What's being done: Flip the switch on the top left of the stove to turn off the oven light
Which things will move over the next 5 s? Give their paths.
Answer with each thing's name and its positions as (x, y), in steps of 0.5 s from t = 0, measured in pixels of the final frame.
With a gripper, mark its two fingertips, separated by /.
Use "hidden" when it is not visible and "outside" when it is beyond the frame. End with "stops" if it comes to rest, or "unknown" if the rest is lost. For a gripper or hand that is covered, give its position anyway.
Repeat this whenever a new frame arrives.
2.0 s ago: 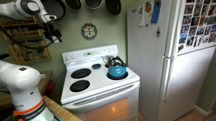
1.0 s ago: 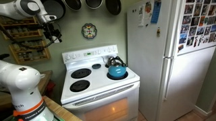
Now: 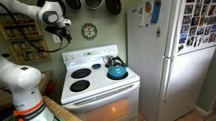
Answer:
gripper: (70, 43)/(63, 41) (73, 50)/(68, 47) (74, 50)/(74, 50) (77, 54)/(77, 54) (78, 54)/(77, 53) (78, 54)/(78, 54) (79, 56)/(79, 55) stops

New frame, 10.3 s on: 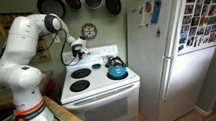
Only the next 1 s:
gripper: (80, 60)/(80, 60) (76, 59)/(75, 57) (72, 53)/(67, 50)

